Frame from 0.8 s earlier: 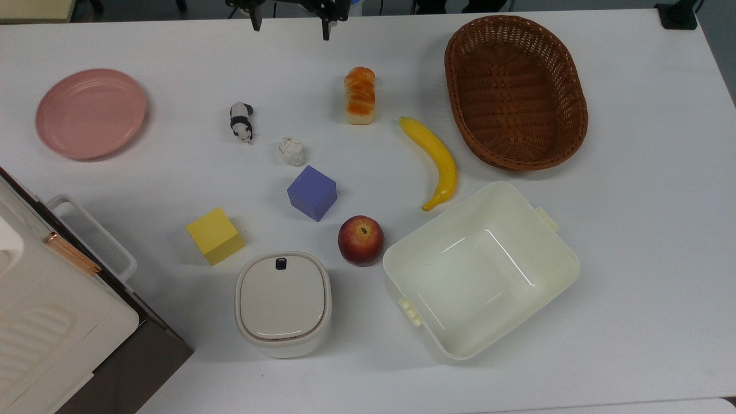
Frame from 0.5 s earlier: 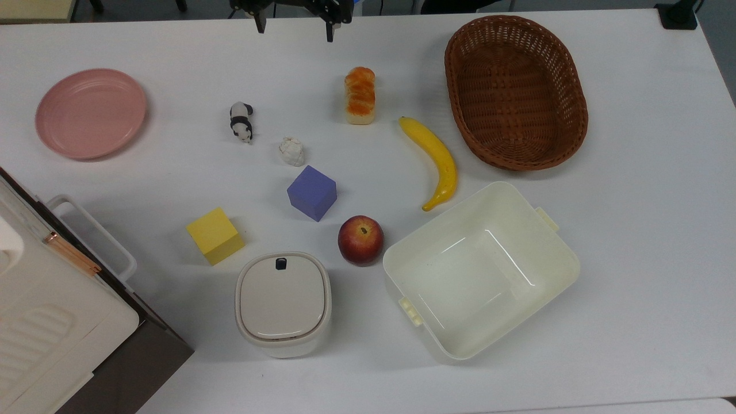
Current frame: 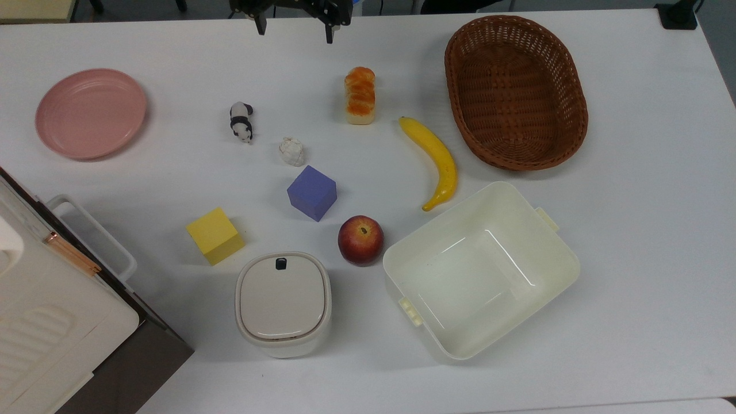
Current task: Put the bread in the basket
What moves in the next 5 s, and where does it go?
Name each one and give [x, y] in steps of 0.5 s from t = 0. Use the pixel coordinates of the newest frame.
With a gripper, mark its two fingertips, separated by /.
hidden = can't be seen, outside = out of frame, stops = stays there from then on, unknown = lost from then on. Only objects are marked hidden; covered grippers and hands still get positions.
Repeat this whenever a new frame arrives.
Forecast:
golden bread roll: [360, 95] [360, 95] [360, 95] [360, 95] [360, 95] [360, 95] [360, 95] [360, 95] [360, 96] [361, 91] [373, 77]
gripper: [266, 31]/[327, 38] [270, 34]/[331, 40] [291, 30]/[348, 35] [316, 31]/[368, 32] [320, 47]/[368, 48] [331, 71]/[378, 71] [336, 83]/[382, 83] [338, 94]/[382, 93] [342, 101]/[380, 100] [354, 105]/[370, 106] [353, 79]/[371, 79]

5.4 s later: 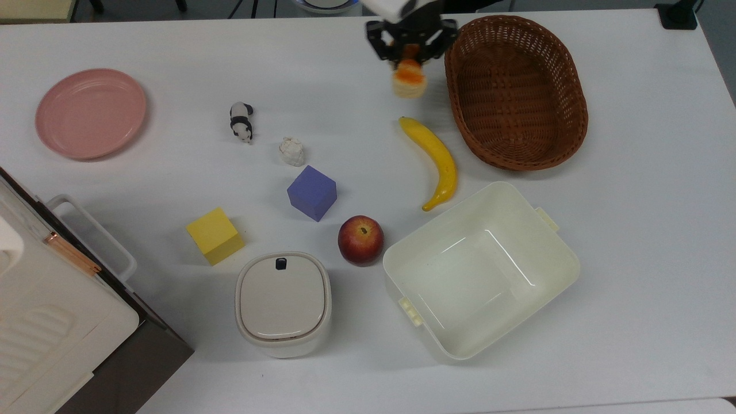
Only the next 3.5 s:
golden bread roll: [406, 66] [476, 47] [504, 47] [497, 101] stops
gripper: [394, 73]/[412, 72] [470, 53]/[487, 51] [494, 52]/[515, 49] [487, 50]/[532, 43] [445, 58]/[496, 58] [339, 54]/[397, 66] [288, 25]/[349, 35] [266, 13]/[328, 23]

